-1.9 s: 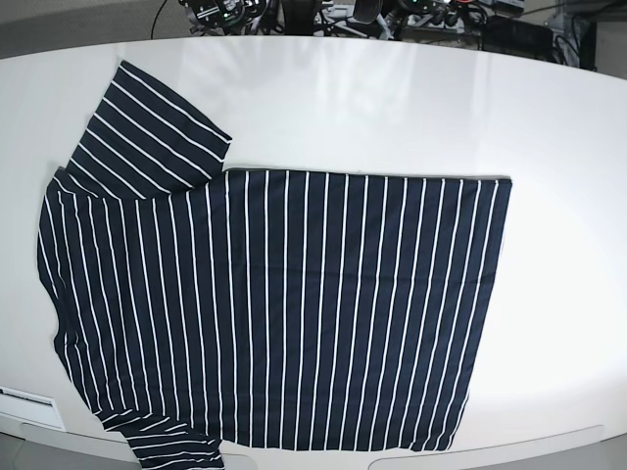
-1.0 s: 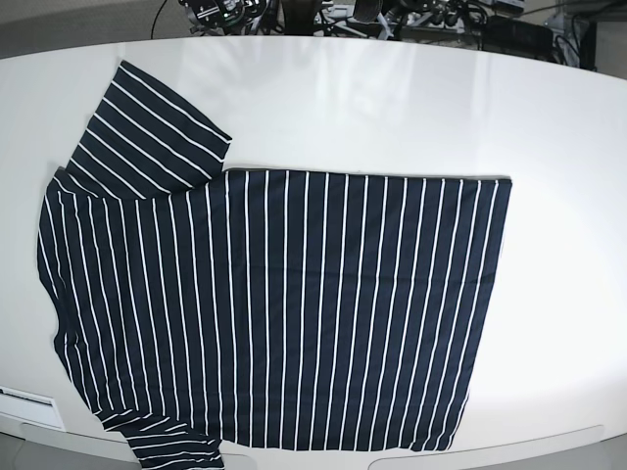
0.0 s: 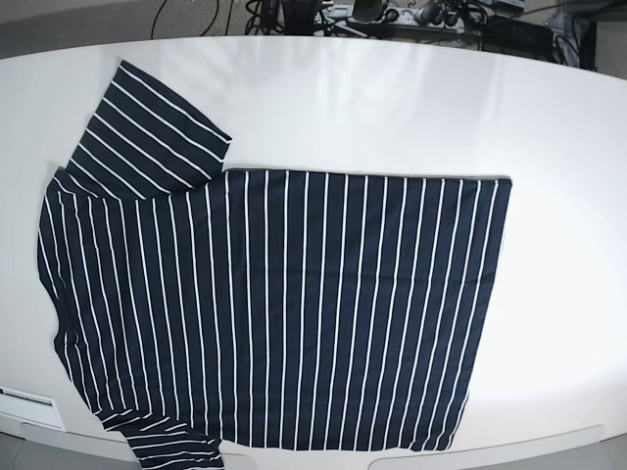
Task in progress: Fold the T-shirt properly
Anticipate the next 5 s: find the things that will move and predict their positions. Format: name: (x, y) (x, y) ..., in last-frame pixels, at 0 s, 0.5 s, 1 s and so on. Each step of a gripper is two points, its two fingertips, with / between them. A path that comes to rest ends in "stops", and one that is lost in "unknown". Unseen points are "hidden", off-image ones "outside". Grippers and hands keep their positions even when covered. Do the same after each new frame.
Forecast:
navy striped T-shirt: (257, 290) (257, 290) (257, 290) (257, 290) (257, 290) (256, 290) (256, 291) (256, 291) (256, 294) (257, 294) (257, 276)
robot's left gripper: outside outside (461, 16)/(460, 15) (458, 72)/(457, 72) (479, 140)/(478, 140) (475, 178)/(471, 147) (461, 171)/(461, 170) (461, 172)/(461, 170) (461, 172)/(461, 170) (461, 176)/(461, 175) (471, 162)/(471, 161)
robot's right gripper: outside outside outside (179, 35)/(177, 36) (216, 116)/(215, 117) (212, 112)/(210, 113) (201, 107)/(197, 110) (188, 89)/(157, 113) (166, 100)/(136, 123) (135, 114)/(132, 116) (102, 117)/(99, 119)

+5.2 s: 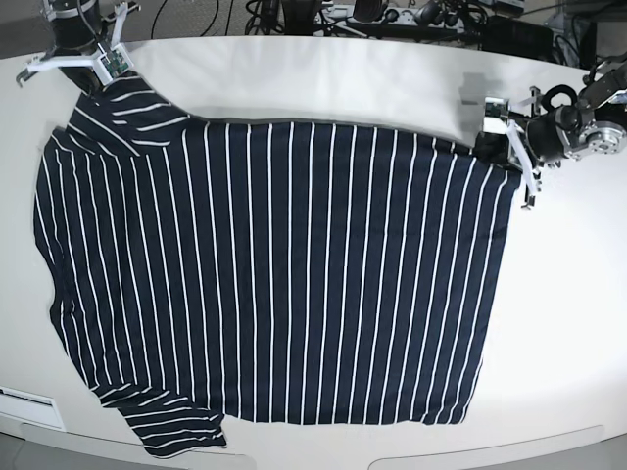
navy striped T-shirt: (257, 264) (262, 221) (259, 223) (259, 238) (260, 248) (261, 251) (261, 253) (262, 255) (262, 255) (262, 255) (263, 247)
robot's left gripper: (479, 148)/(479, 147) (492, 81)/(493, 80) (481, 129)/(481, 128) (465, 185)/(465, 184) (466, 203)/(466, 201) (485, 223)/(484, 221) (489, 233)/(484, 223) (505, 237)/(504, 236) (479, 216)/(479, 215) (473, 194)/(473, 194) (467, 165)/(467, 164)
robot's right gripper: (96, 86)/(92, 88) (96, 25)/(93, 28) (72, 70)/(69, 72) (93, 187)/(90, 190) (95, 208)/(92, 210) (95, 208)/(92, 210) (89, 219)/(80, 225) (54, 252)/(40, 256) (91, 214)/(89, 215) (94, 185)/(92, 186) (93, 154)/(92, 154)

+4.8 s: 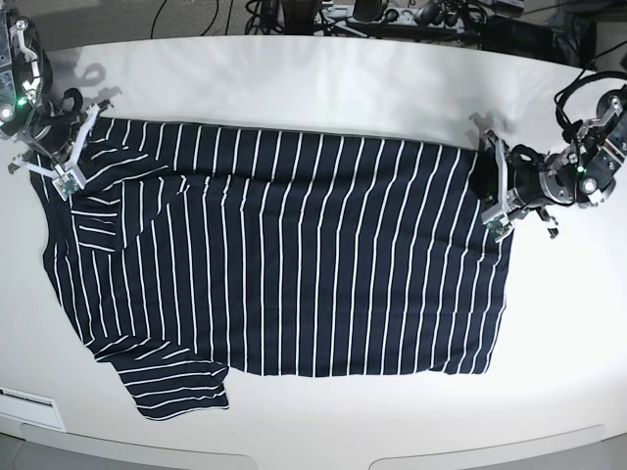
navy striped T-shirt: (262, 255) (265, 236) (267, 198) (264, 190) (261, 182) stops
robot's left gripper: (471, 182)/(471, 182) (471, 142)/(471, 142) (481, 109)/(481, 108) (491, 97)/(491, 96) (483, 91)/(483, 91) (494, 193)/(494, 193) (552, 291)/(552, 291) (528, 292)/(509, 298) (472, 287)/(454, 289) (467, 290)/(466, 290) (466, 293)/(465, 293)
robot's right gripper: (93, 162)/(92, 163) (95, 125)/(94, 126) (96, 79)/(95, 80) (84, 64)/(83, 65) (75, 74)/(74, 75) (64, 139)/(63, 139) (60, 174)/(58, 175) (68, 172)/(67, 172) (69, 172)/(67, 173) (84, 231)/(82, 231) (78, 299)/(52, 298)

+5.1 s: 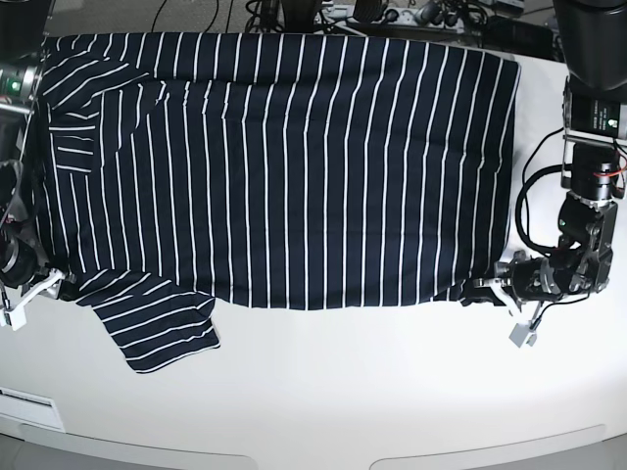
navy striped T-shirt: (260, 178) (260, 178) (260, 178) (262, 171) (264, 164) (262, 151) (259, 132) (257, 129) (255, 126) stops
robot's left gripper: (465, 293)/(464, 293) (465, 293)/(464, 293) (465, 294)/(463, 294) (478, 292)/(476, 292) (465, 295)/(464, 295) (508, 278)/(507, 277) (496, 203)/(495, 202) (487, 158)/(486, 157) (489, 154)/(483, 143) (488, 134)/(479, 115) (488, 133)/(479, 115)
robot's right gripper: (76, 302)/(54, 296) (86, 296)/(69, 286) (97, 294)/(94, 293) (83, 277)/(79, 278) (63, 270)/(60, 272) (69, 258)/(66, 259) (77, 214)/(74, 216) (70, 209)/(66, 211) (70, 213)/(67, 216) (89, 251)/(64, 266) (103, 240)/(75, 243)

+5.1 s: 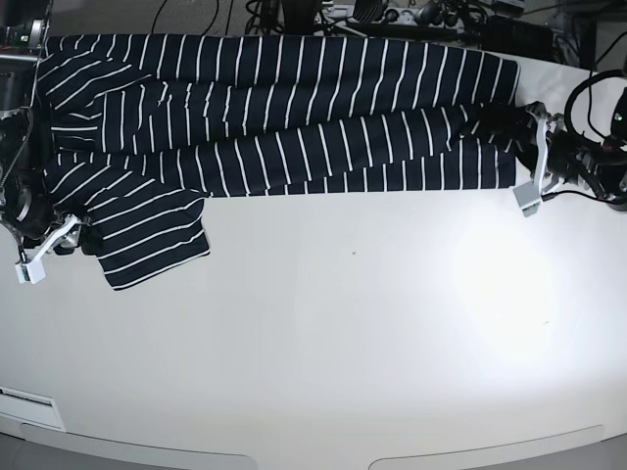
navy striped T-shirt: (255, 123) (255, 123) (257, 122) (261, 118) (261, 117) (261, 116) (261, 115) (261, 115) (254, 122) (227, 130) (211, 132)
robot's left gripper: (488, 133)/(479, 115) (487, 134)/(478, 116) (485, 137)/(476, 118) (486, 137)/(476, 119) (486, 137)/(476, 119) (485, 139)/(476, 120) (485, 138)/(476, 120) (505, 170)/(493, 152) (513, 191)/(501, 174) (516, 196)/(503, 179) (517, 197)/(503, 181)
robot's right gripper: (109, 241)/(84, 243) (123, 255)/(121, 255) (136, 229)/(135, 231) (148, 140)/(147, 142) (120, 100)/(119, 102) (87, 90)/(85, 92) (97, 107)/(81, 134) (117, 148)/(116, 149) (93, 151)/(92, 151) (63, 160)/(62, 160) (45, 178)/(32, 177)

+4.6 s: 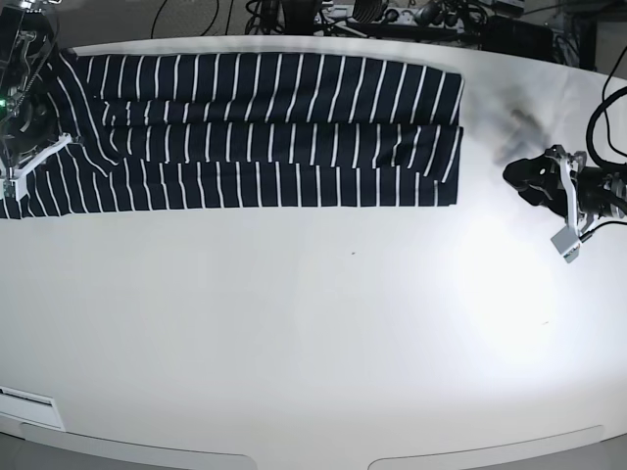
navy striped T-shirt: (218, 132) (209, 131) (208, 131) (208, 131) (208, 131) (223, 135) (240, 140) (250, 144) (237, 147) (211, 150) (194, 150)
robot's left gripper: (516, 196)/(503, 180) (513, 196)/(499, 182) (482, 154)/(469, 146) (434, 152)/(424, 145) (391, 159)/(382, 152) (395, 165)/(394, 164) (457, 205)/(455, 204) (457, 206)/(455, 205) (430, 207)/(428, 205) (346, 197)/(344, 193) (287, 201)/(285, 198)
robot's right gripper: (49, 160)/(48, 160) (47, 190)/(25, 189) (7, 198)/outside outside outside (1, 201)/outside (7, 204)/outside (59, 170)/(57, 170) (85, 153)/(83, 153) stops

